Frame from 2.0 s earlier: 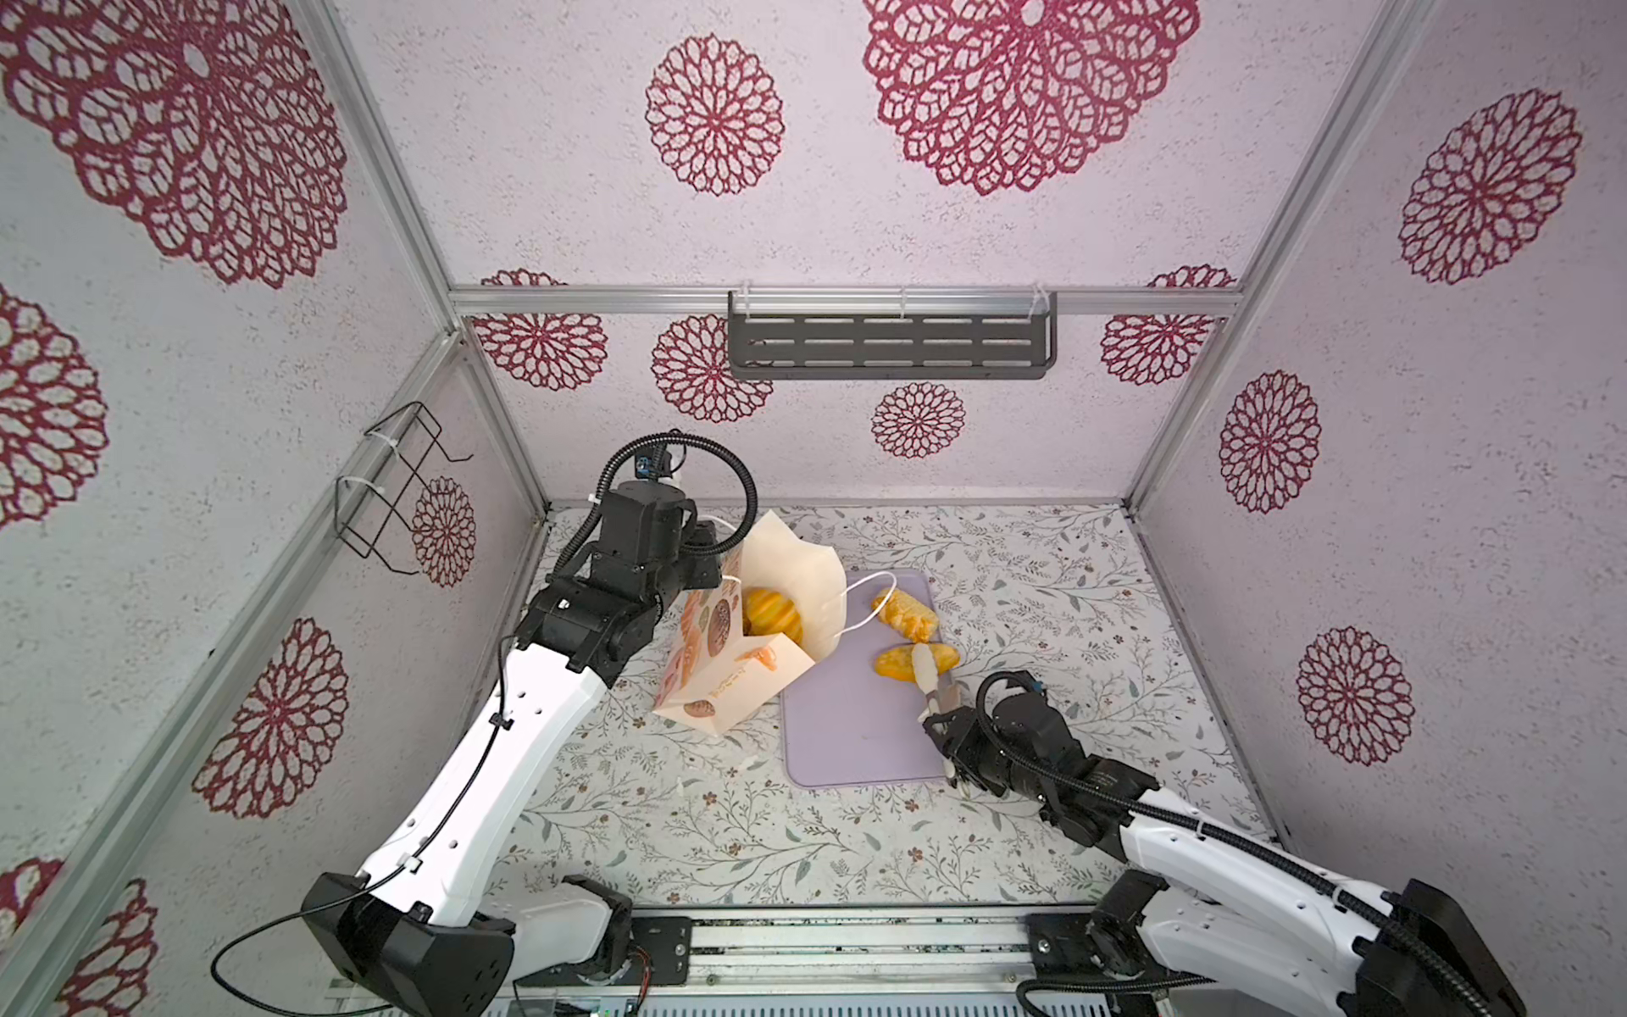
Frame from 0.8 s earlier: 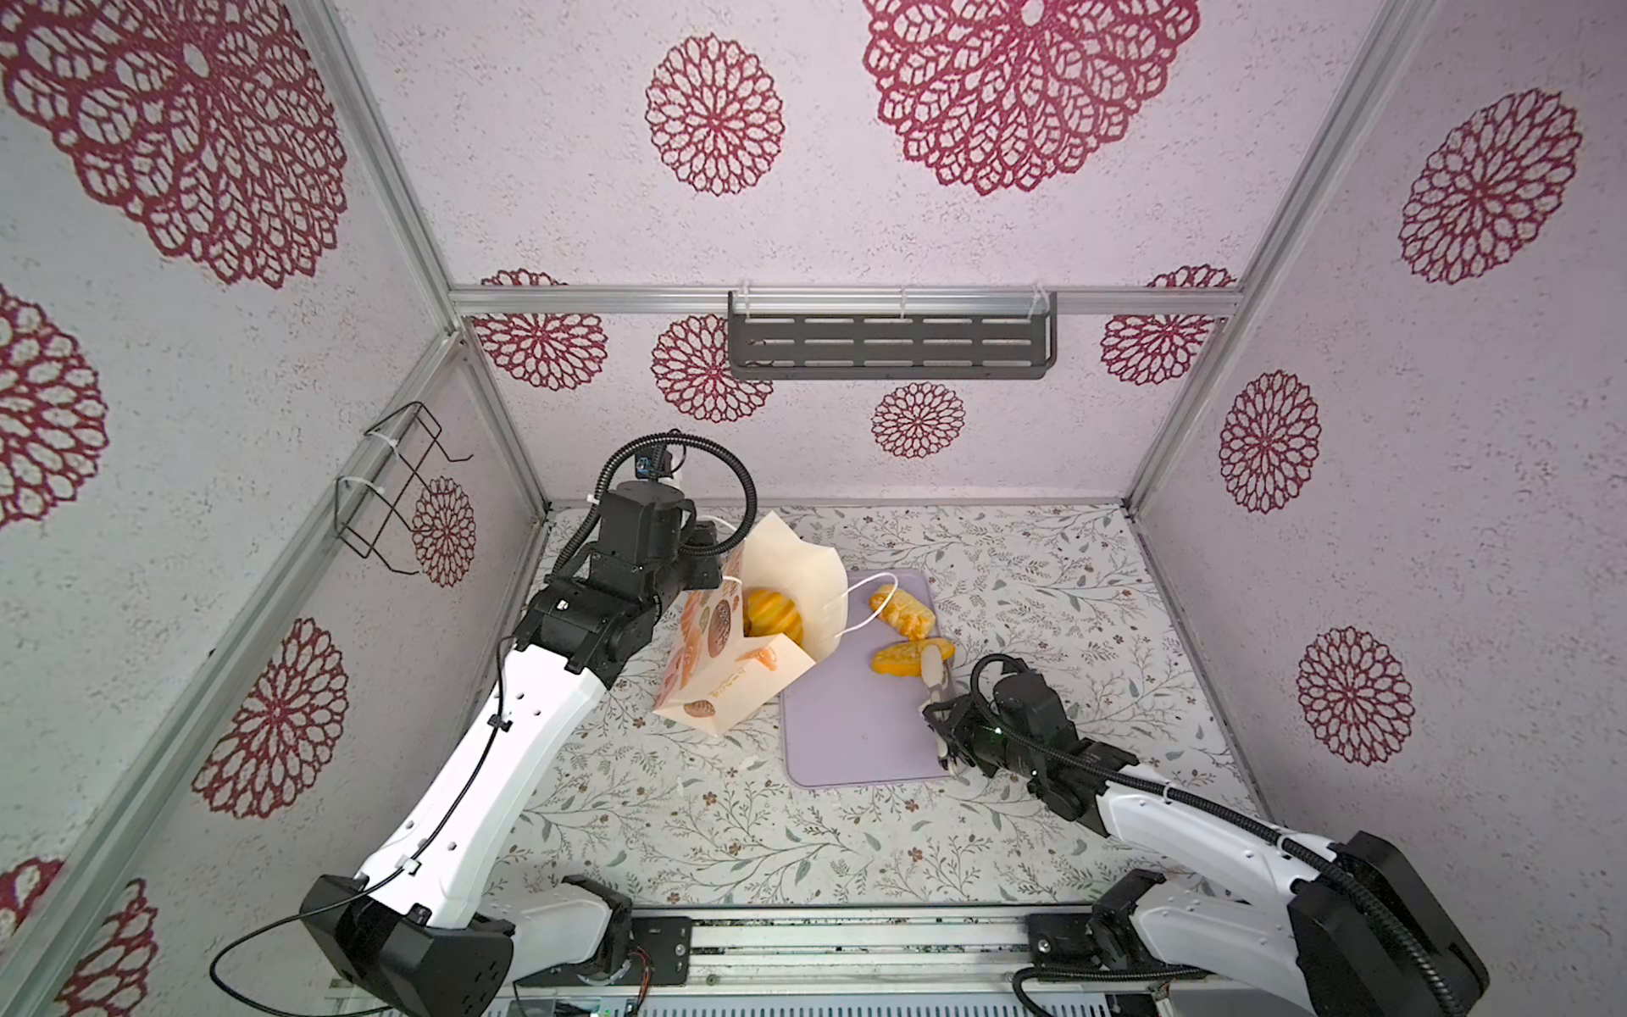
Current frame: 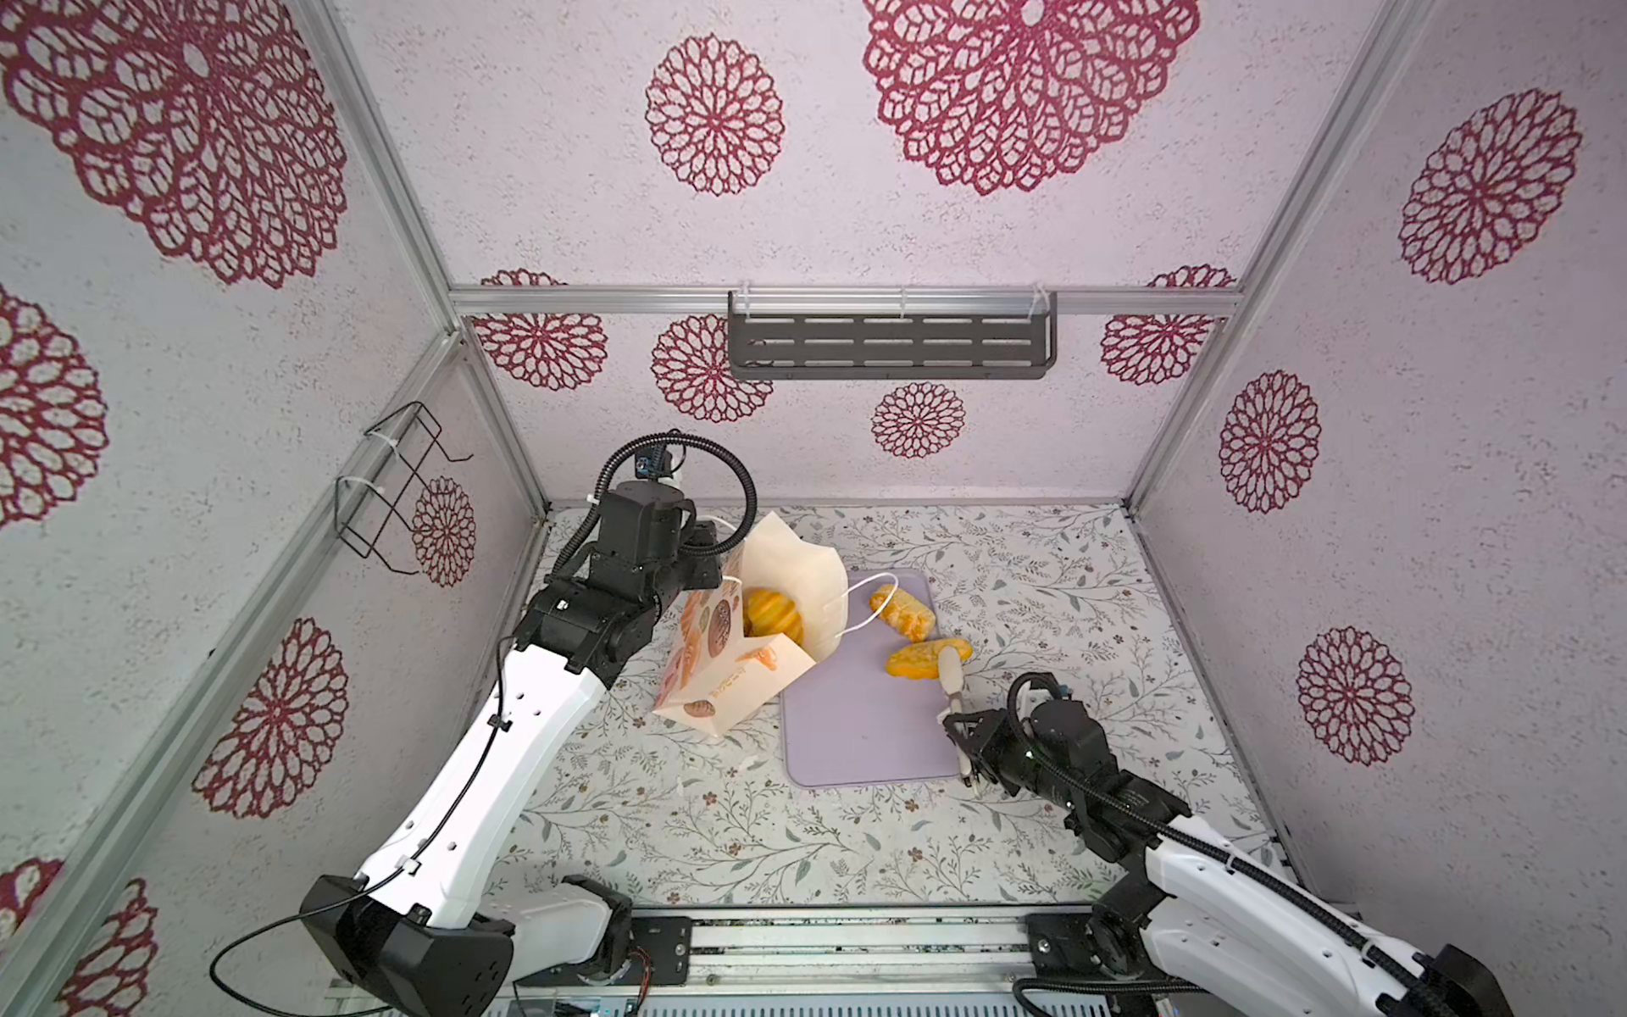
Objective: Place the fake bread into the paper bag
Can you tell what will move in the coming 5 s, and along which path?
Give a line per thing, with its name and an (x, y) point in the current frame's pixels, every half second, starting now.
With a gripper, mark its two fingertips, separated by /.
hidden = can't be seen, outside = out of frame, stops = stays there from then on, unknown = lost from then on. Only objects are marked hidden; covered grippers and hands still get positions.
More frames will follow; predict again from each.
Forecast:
oval yellow bread loaf: (928, 659) (935, 638) (932, 597) (912, 550) (873, 513) (831, 517) (808, 550) (785, 583) (768, 597) (765, 600) hidden
white-tipped tongs: (956, 707) (960, 693) (958, 660) (944, 623) (914, 590) (883, 595) (862, 619) (841, 644) (825, 645) (843, 624) (892, 595)
right gripper: (948, 727)/(964, 714) (953, 713)/(968, 703) (950, 680)/(965, 671) (934, 641)/(953, 633) (906, 610)/(926, 602) (875, 613)/(896, 605) (855, 639)/(876, 628) (835, 664)/(856, 651) (821, 667)/(841, 653) (838, 652)/(862, 638) (880, 628)/(913, 618)

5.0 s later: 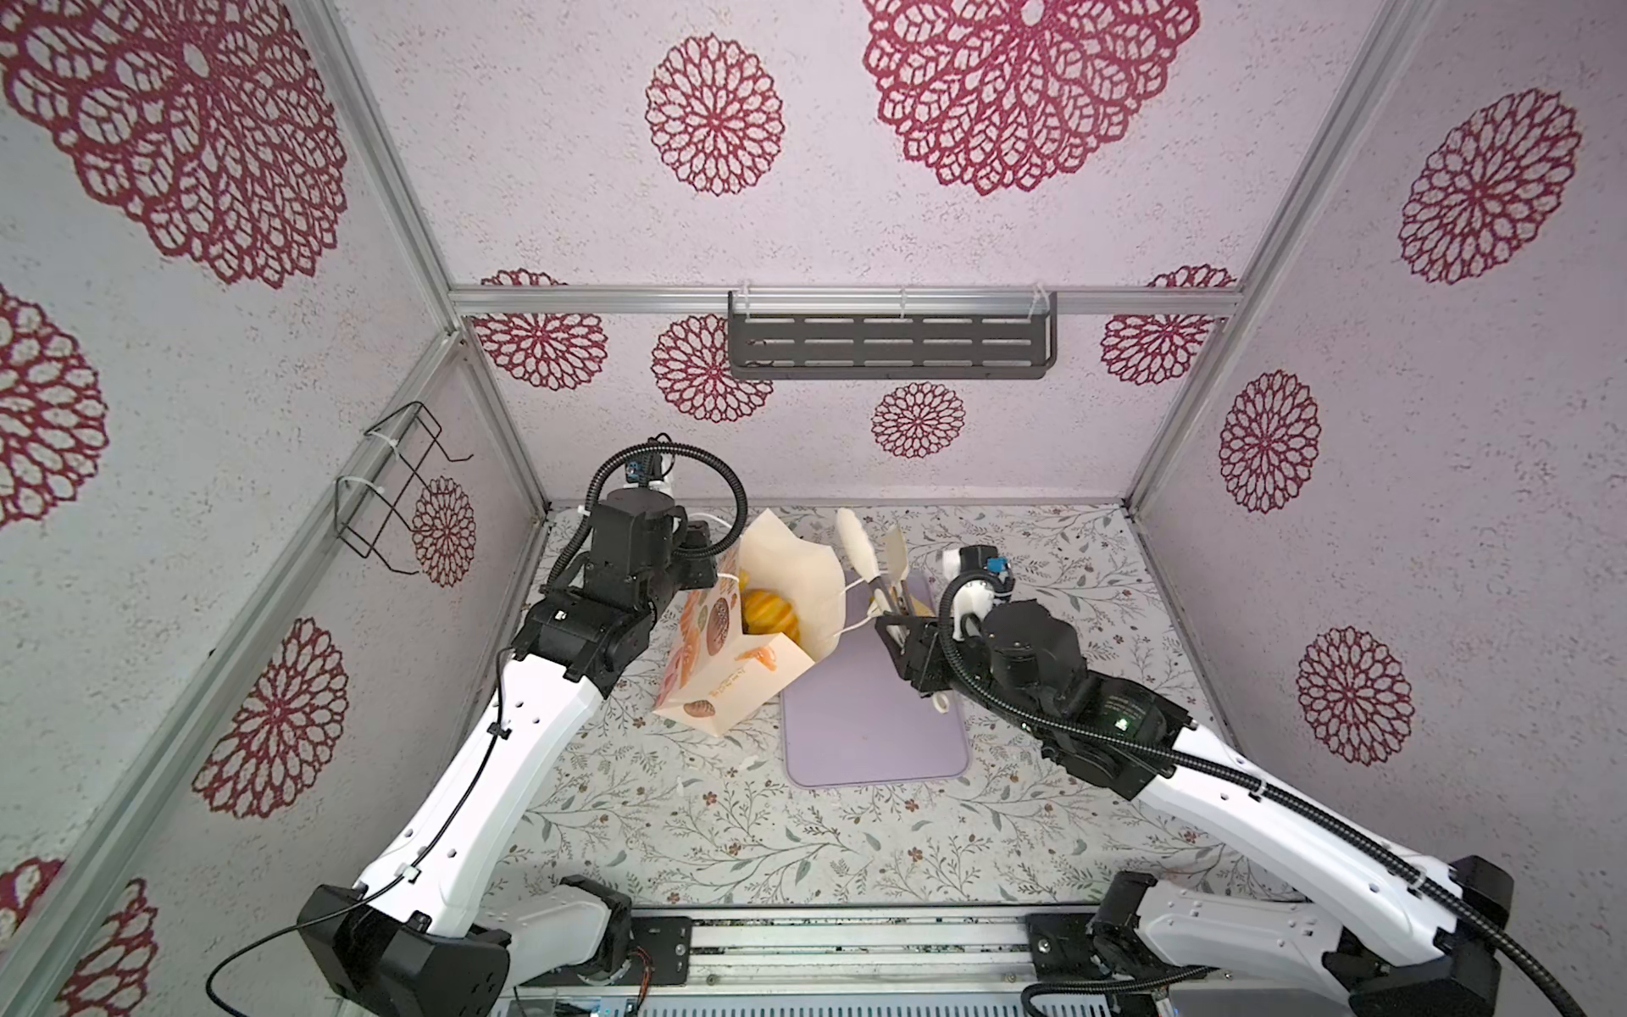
white-tipped tongs: (892, 595) (949, 598) (954, 604) (943, 613) (941, 623) (937, 632) (931, 643) stops
right gripper: (880, 628)/(913, 618) (937, 630)/(967, 620) (945, 629)/(975, 618) (942, 636)/(964, 622) (943, 644)/(961, 629) (939, 652)/(957, 637) (934, 660)/(952, 644) (928, 659)/(945, 645) (923, 656)/(938, 643) (921, 659)/(936, 646) (925, 669)/(938, 656)

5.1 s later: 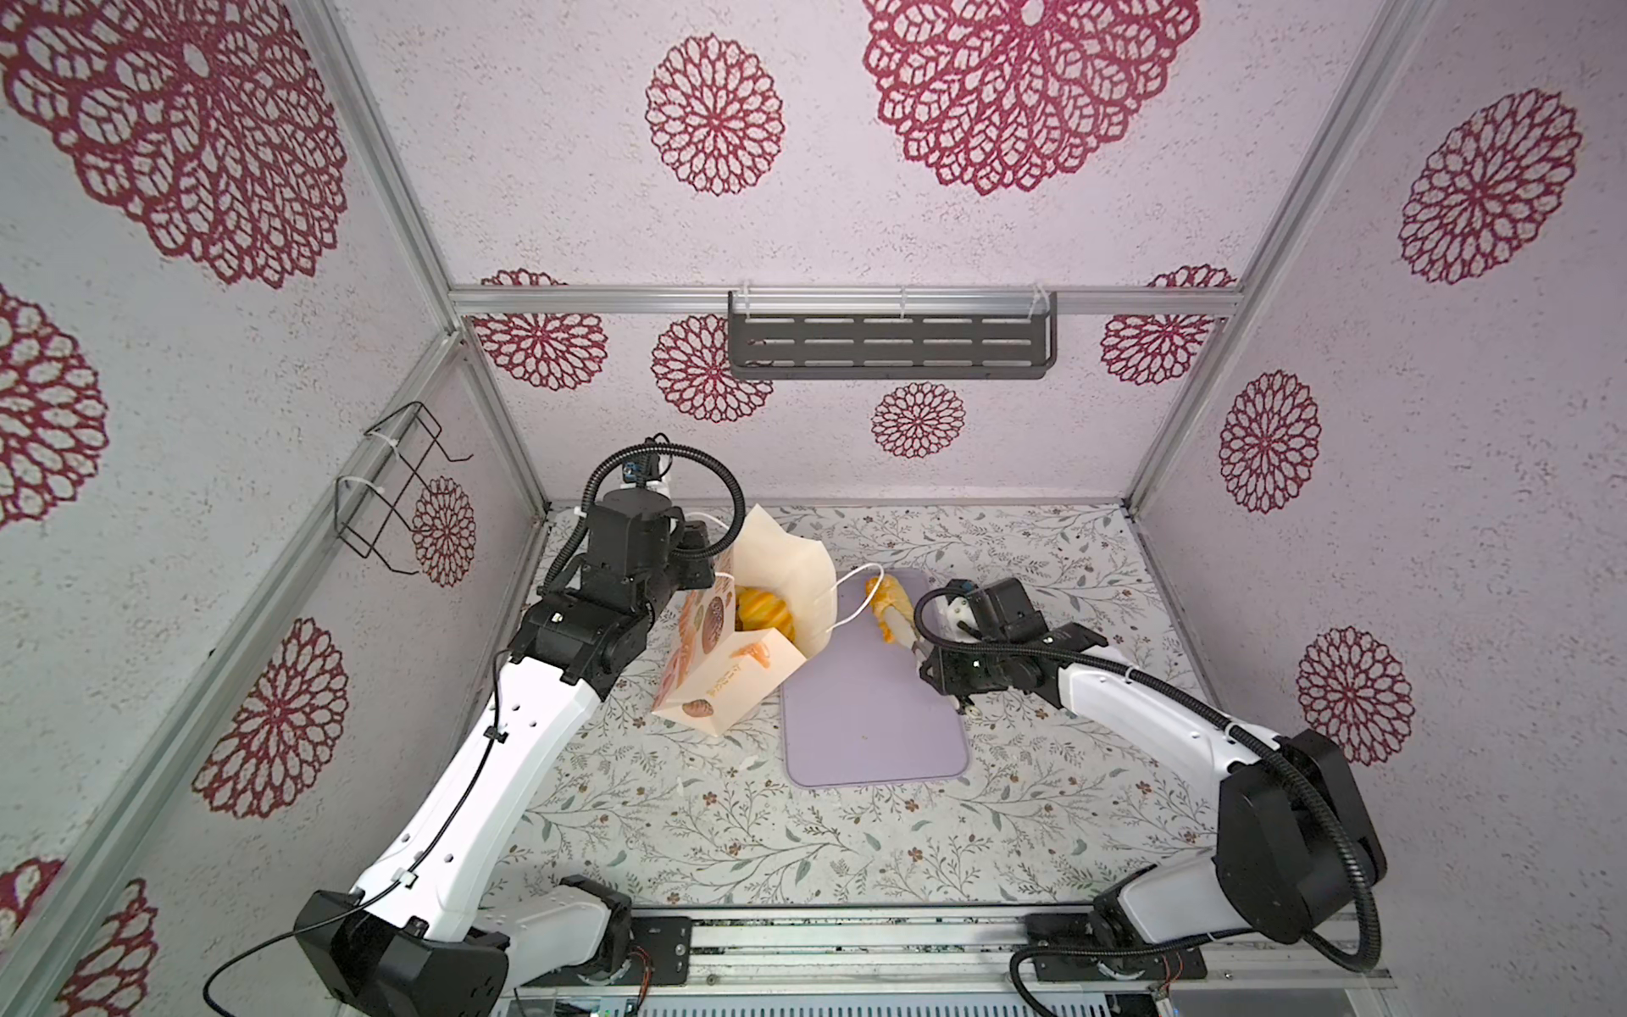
ridged yellow pastry: (890, 605) (898, 582) (908, 549) (903, 520) (867, 507) (825, 507) (793, 539) (780, 557) (773, 582) (760, 597) hidden
white-tipped tongs: (923, 651) (930, 636) (941, 618) (941, 597) (914, 595) (881, 603) (852, 628) (841, 641) (836, 652) (830, 641) (865, 604)
right gripper: (925, 671)/(938, 659) (930, 659)/(943, 646) (936, 641)/(951, 628) (936, 620)/(951, 609) (909, 617)/(925, 606) (876, 623)/(894, 613) (847, 651)/(867, 638) (836, 664)/(857, 651) (833, 673)/(851, 660) (825, 663)/(848, 650) (857, 636)/(887, 624)

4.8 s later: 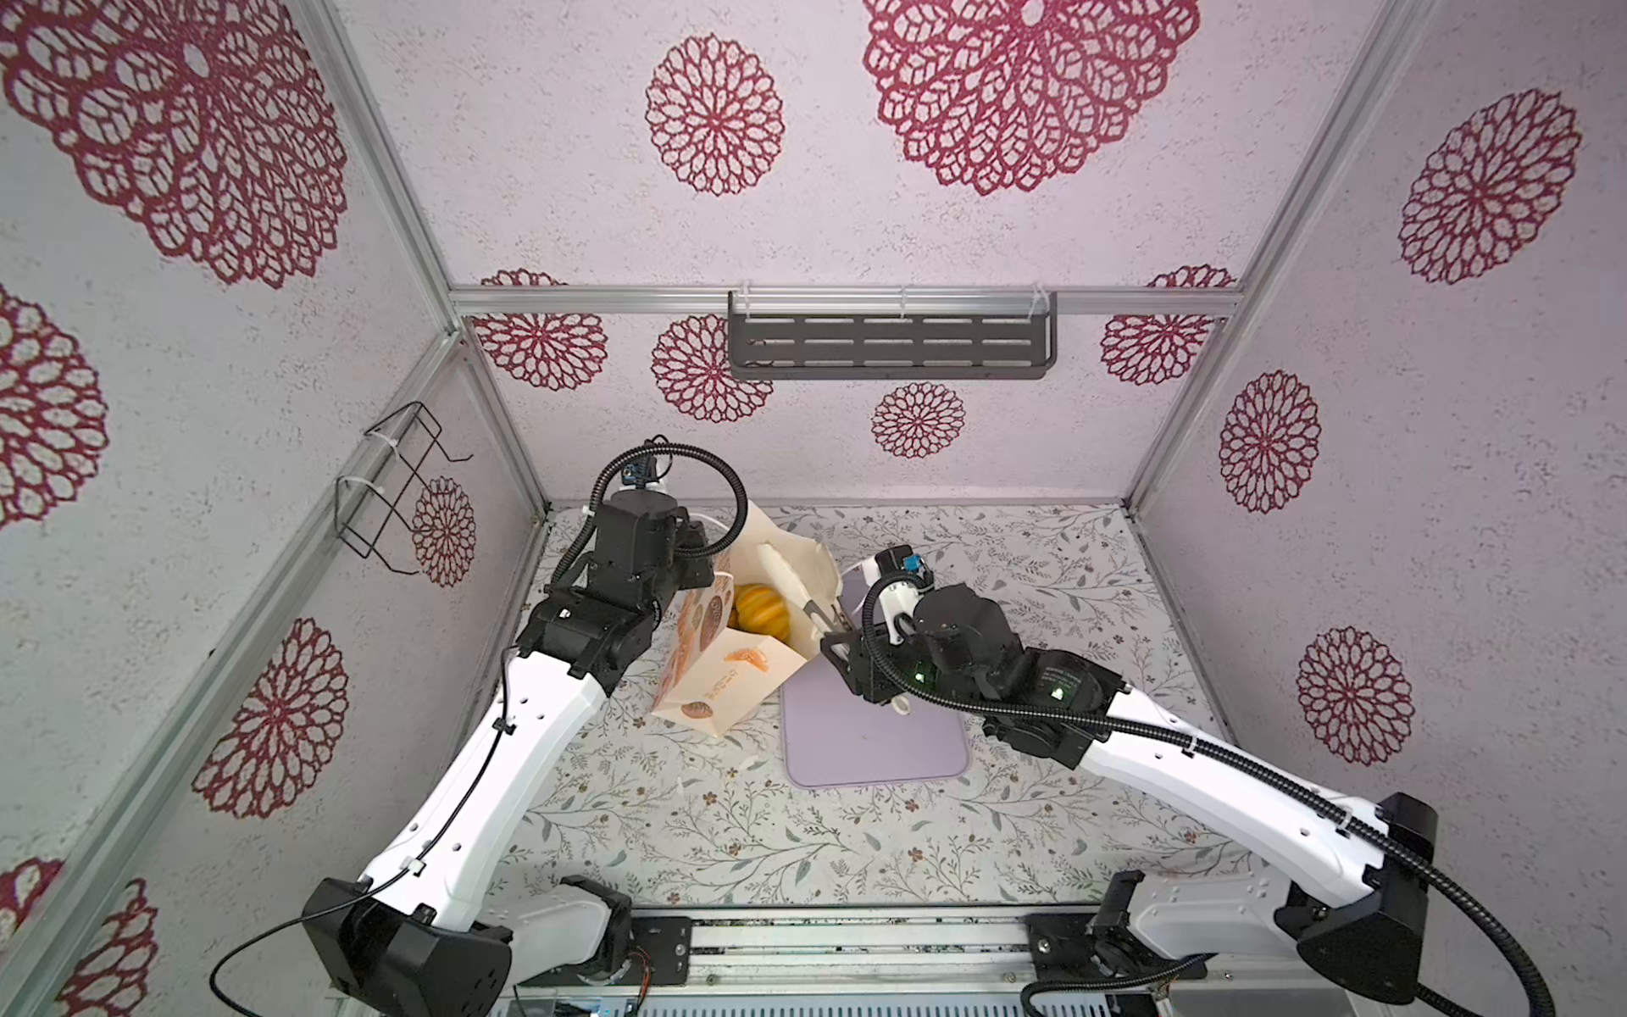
paper bag: (745, 620) (730, 623) (687, 623) (673, 623) stops
round striped bread: (758, 615) (740, 610) (697, 606) stops
white-tipped tongs: (831, 625) (915, 572) (972, 595) (988, 608) (1005, 612) (1037, 628) (1047, 651) (1032, 656) (1017, 653) stops
left gripper: (707, 542)/(699, 534) (684, 547)/(674, 539) (644, 570)/(621, 558) (625, 583)/(592, 568) (590, 613)/(553, 598) (559, 671)/(521, 659) stops
right gripper: (824, 648)/(849, 636) (908, 618)/(943, 608) (963, 635)/(1000, 627) (978, 644)/(1016, 637) (993, 646)/(1029, 638) (1027, 656)/(1060, 651) (1035, 674)/(1065, 669) (1017, 671)/(1045, 664) (1001, 666)/(1032, 655) (1001, 664)/(1031, 647) (1011, 654)/(1041, 633)

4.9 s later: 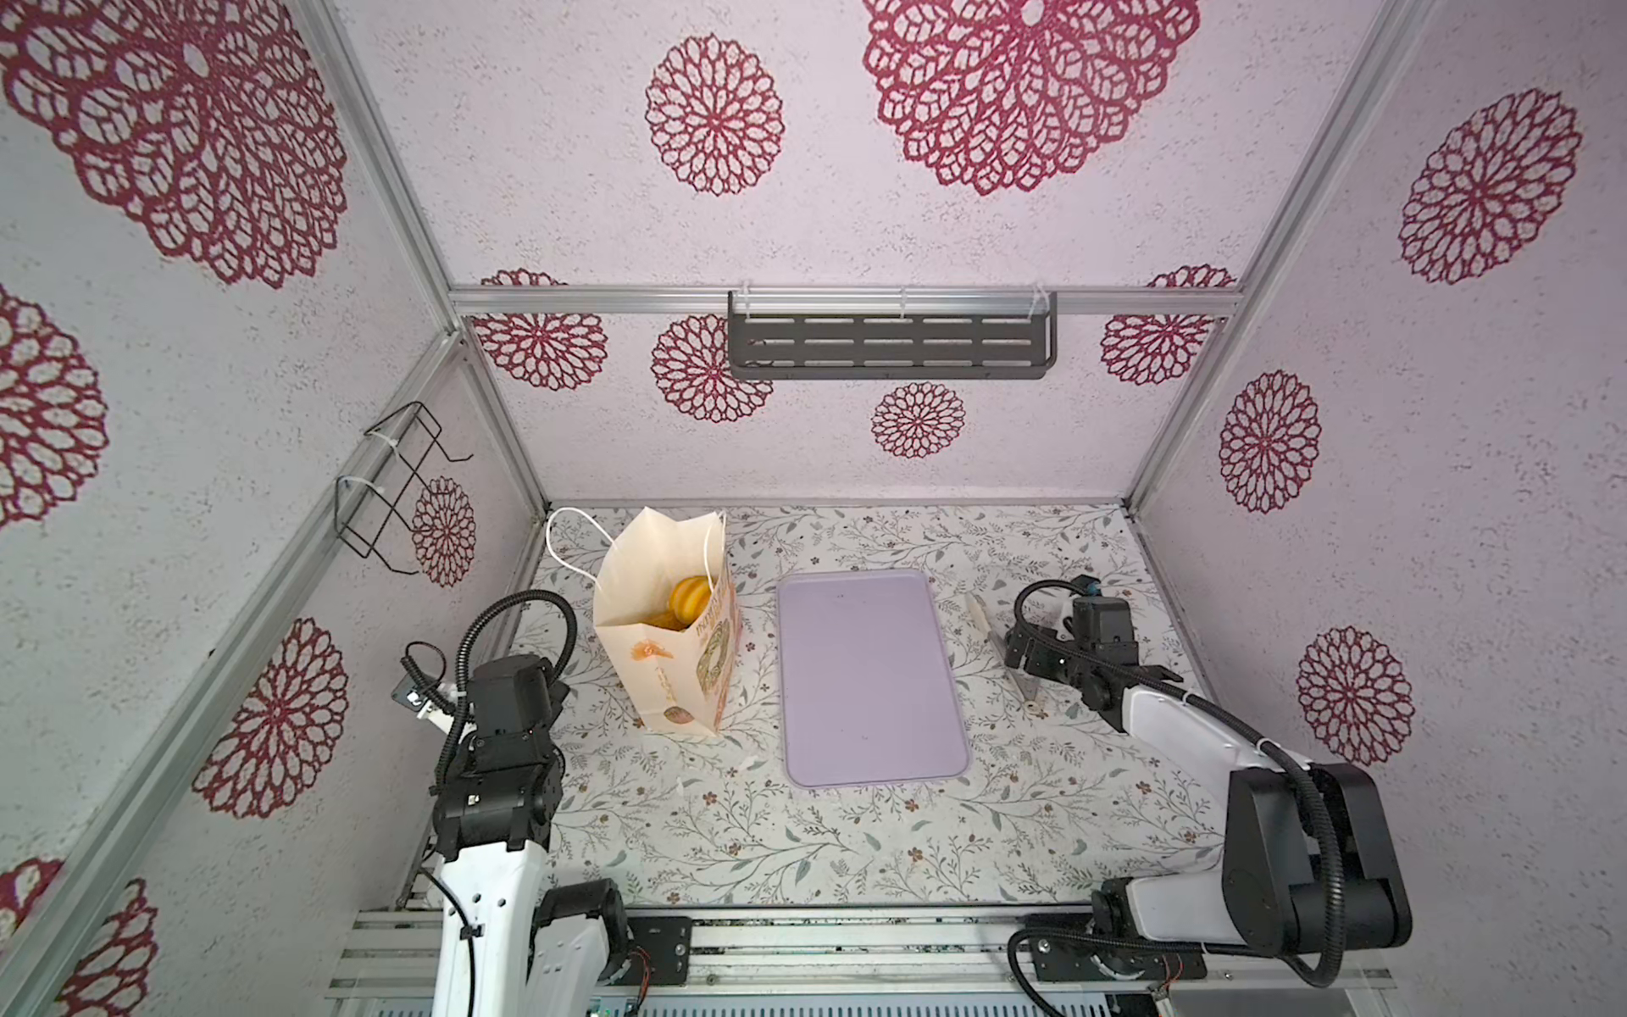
left gripper: (562, 676)/(524, 664) (573, 686)/(535, 673) (583, 686)/(545, 673) (590, 672)/(552, 659) (592, 662)/(554, 647) (601, 656)/(564, 641) (610, 651)/(574, 635) stops
right gripper: (1007, 653)/(1037, 633) (1029, 655)/(1056, 633) (1050, 659)/(1074, 635) (1068, 667)/(1091, 642) (1081, 682)/(1104, 656) (1083, 682)/(1109, 659) (1086, 683)/(1114, 662) (1081, 682)/(1113, 663) (1054, 674)/(1089, 660) stops

